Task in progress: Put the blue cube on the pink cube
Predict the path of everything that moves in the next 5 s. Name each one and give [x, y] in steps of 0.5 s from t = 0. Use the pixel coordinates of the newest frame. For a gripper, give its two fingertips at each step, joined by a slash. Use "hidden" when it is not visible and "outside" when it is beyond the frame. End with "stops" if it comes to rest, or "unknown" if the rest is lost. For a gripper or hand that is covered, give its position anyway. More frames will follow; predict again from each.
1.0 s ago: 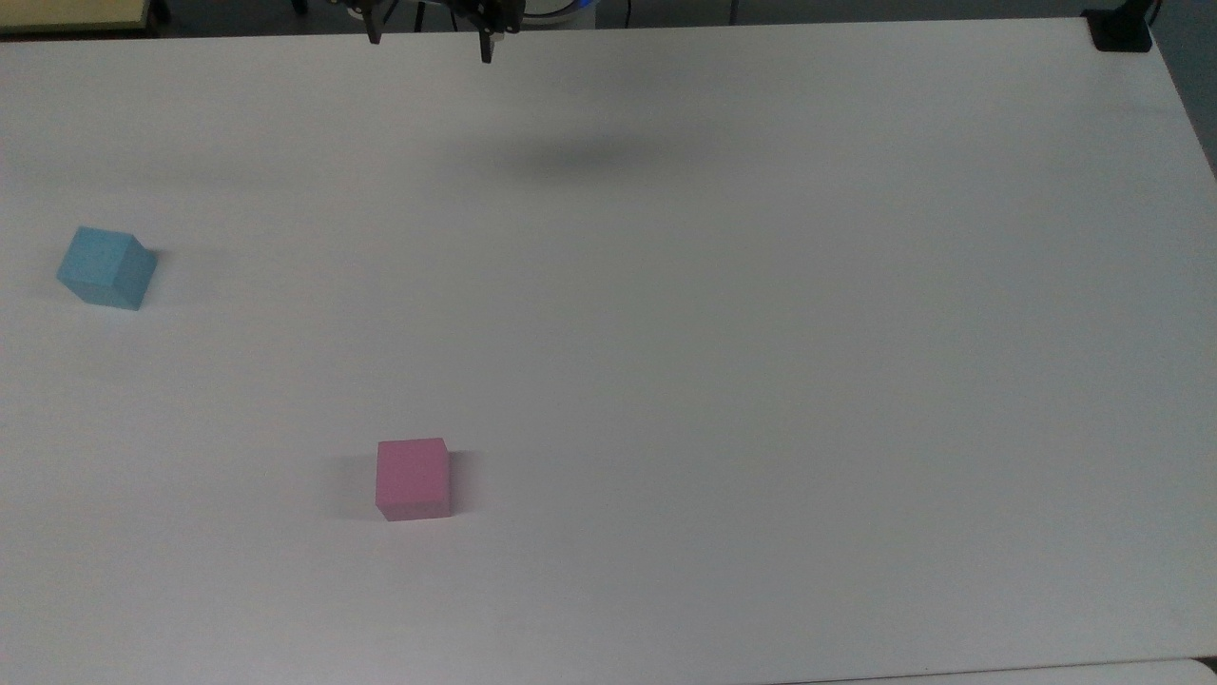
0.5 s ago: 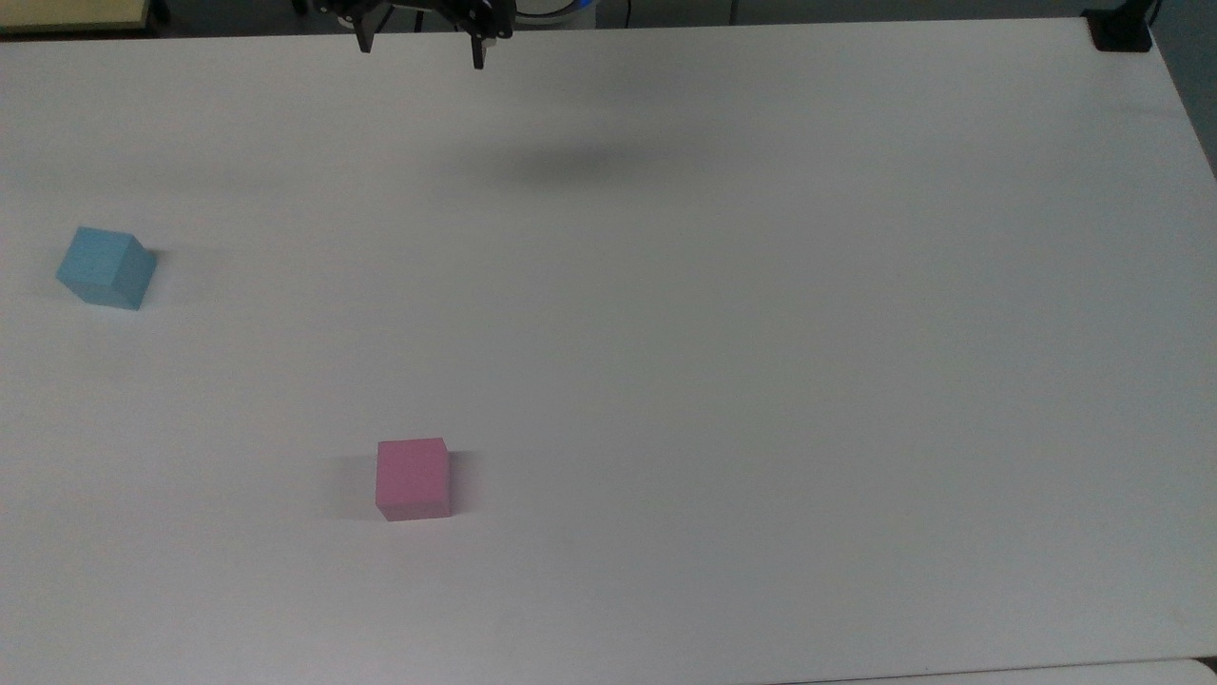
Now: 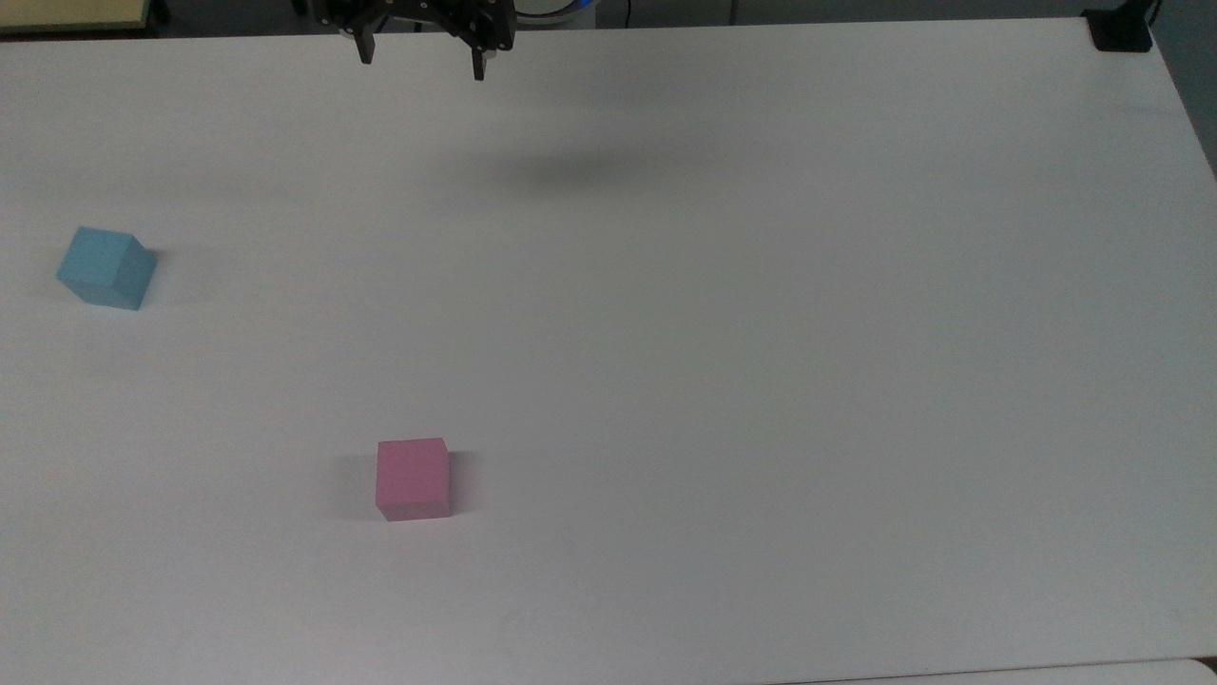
blue cube: [106, 268] [106, 268] [106, 268] [106, 268] [106, 268] [106, 270] [103, 278] [266, 346] [344, 424] [383, 451] [395, 458]
black two-finger gripper: [367, 63]/[479, 80] [254, 130]/[360, 154] [101, 189]/[195, 218] [59, 236]/[146, 268] [56, 236]/[143, 263] [72, 259]/[148, 285] [72, 272]/[143, 297] [232, 342]/[310, 367] [311, 418]/[387, 442] [345, 444]/[428, 462] [350, 449]/[453, 459]

